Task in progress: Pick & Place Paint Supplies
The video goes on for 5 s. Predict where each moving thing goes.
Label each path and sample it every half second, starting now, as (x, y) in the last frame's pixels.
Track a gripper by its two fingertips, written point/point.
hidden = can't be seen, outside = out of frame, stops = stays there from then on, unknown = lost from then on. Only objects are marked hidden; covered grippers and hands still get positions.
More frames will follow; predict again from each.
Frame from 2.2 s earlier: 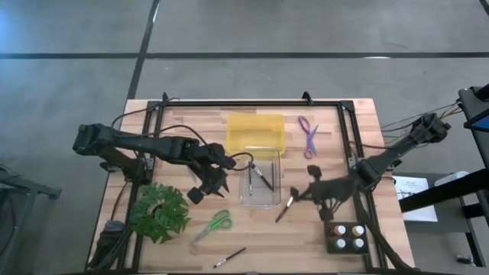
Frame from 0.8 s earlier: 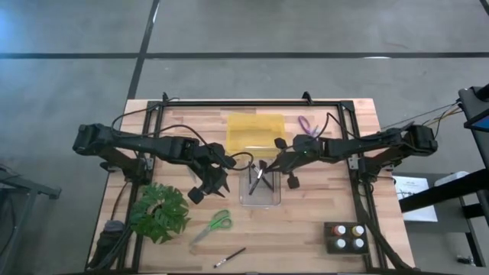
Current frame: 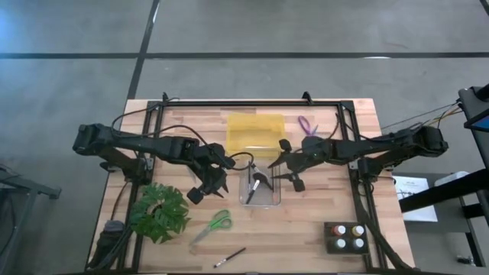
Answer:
thin black paintbrush: (230, 257) (230, 257) (230, 257) (230, 257) (230, 257) (230, 257) (230, 257) (230, 257) (233, 247) (242, 222) (251, 196)
robot's left gripper: (227, 192)/(223, 197) (227, 209)/(223, 214) (224, 233)/(221, 238) (216, 270)/outside (217, 273)/outside (214, 272)/outside (214, 264)/(215, 270) (214, 265)/(216, 271) (213, 267)/(214, 268) (220, 258)/(220, 258) (231, 228)/(231, 228)
robot's right gripper: (271, 177)/(268, 168) (275, 186)/(271, 177) (276, 190)/(272, 181) (277, 191)/(273, 182) (278, 192)/(274, 183) (278, 192)/(275, 183) (279, 194)/(275, 185) (279, 194)/(276, 185) (279, 194)/(276, 185) (280, 194)/(276, 185) (284, 197)/(279, 188)

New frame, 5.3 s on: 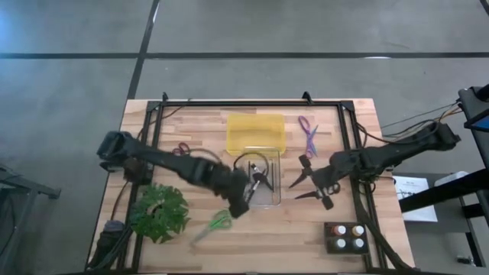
thin black paintbrush: (256, 181) (259, 172) (257, 169) stops
robot's left gripper: (243, 197)/(243, 197) (250, 181)/(250, 181) (249, 173)/(251, 180) (250, 158)/(250, 169) (241, 145)/(243, 154) (230, 142)/(233, 152) stops
robot's right gripper: (294, 199)/(289, 189) (299, 197)/(295, 187) (296, 191)/(293, 181) (294, 151)/(297, 143) (305, 130)/(313, 125) (309, 131)/(317, 128) (305, 141)/(313, 139) (304, 139)/(312, 138) (306, 142)/(313, 141) (307, 139)/(311, 139) (309, 132)/(311, 132)

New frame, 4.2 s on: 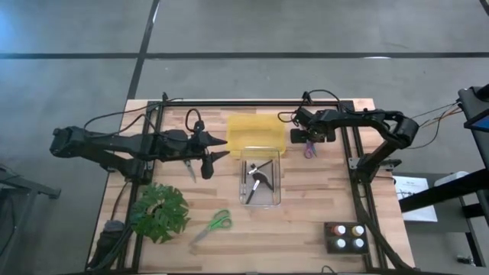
robot's right gripper: (306, 140)/(313, 140) (308, 136)/(311, 136) (304, 130)/(304, 130) (303, 129)/(304, 128) (302, 127)/(307, 123) (302, 131)/(306, 125) (302, 130)/(307, 123) stops

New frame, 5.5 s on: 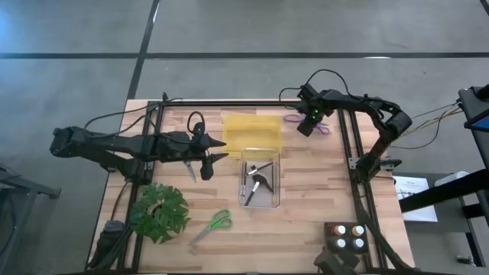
purple scissors: (307, 124) (303, 112) (277, 118) (256, 125) (253, 133) stops
robot's left gripper: (226, 144)/(228, 154) (226, 144)/(228, 154) (226, 144)/(228, 154) (224, 146)/(226, 156) (224, 146)/(226, 156) (222, 181)/(221, 190) (221, 204)/(220, 214) (223, 224)/(221, 234) (222, 218)/(220, 234) (222, 215)/(221, 231) (221, 211)/(222, 227)
robot's right gripper: (309, 123)/(310, 122) (303, 114)/(304, 112) (264, 117)/(264, 115) (259, 124)/(259, 122) (256, 122)/(258, 116) (257, 126)/(257, 116) (264, 133)/(264, 122) stops

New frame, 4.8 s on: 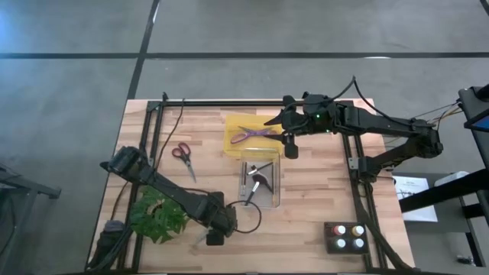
green scissors: (215, 227) (215, 227) (215, 227) (214, 224) (215, 221) (215, 221) (215, 221) (215, 221) (215, 221) (214, 206) (214, 192)
robot's left gripper: (222, 212)/(222, 228) (223, 211)/(225, 226) (222, 214)/(224, 223) (220, 216)/(221, 225) (221, 216)/(221, 223) (218, 214)/(218, 220) (217, 217)/(217, 219) (224, 209)/(224, 218) (226, 208)/(226, 215) (226, 209)/(226, 213) (224, 194)/(224, 198)

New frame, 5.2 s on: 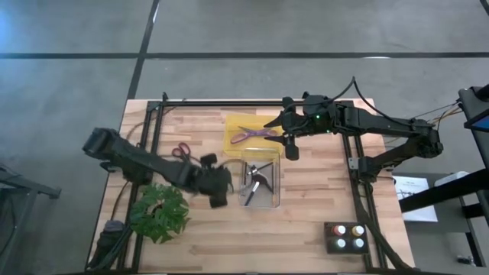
green scissors: (213, 186) (238, 127) (258, 137) stops
red and black scissors: (184, 159) (184, 159) (184, 159) (184, 159) (184, 159) (184, 159) (184, 159) (184, 159) (188, 156) (203, 140) (217, 125)
robot's left gripper: (226, 177)/(226, 181) (246, 119)/(247, 123) (260, 122)/(260, 122) (233, 116)/(234, 121) (193, 142)/(196, 145) (180, 163)/(184, 165) (189, 160)/(194, 161) (187, 150)/(191, 151) (187, 154)/(190, 154) (191, 149)/(192, 149) (214, 130)/(215, 130)
robot's right gripper: (264, 138)/(264, 128) (270, 136)/(270, 126) (275, 135)/(275, 124) stops

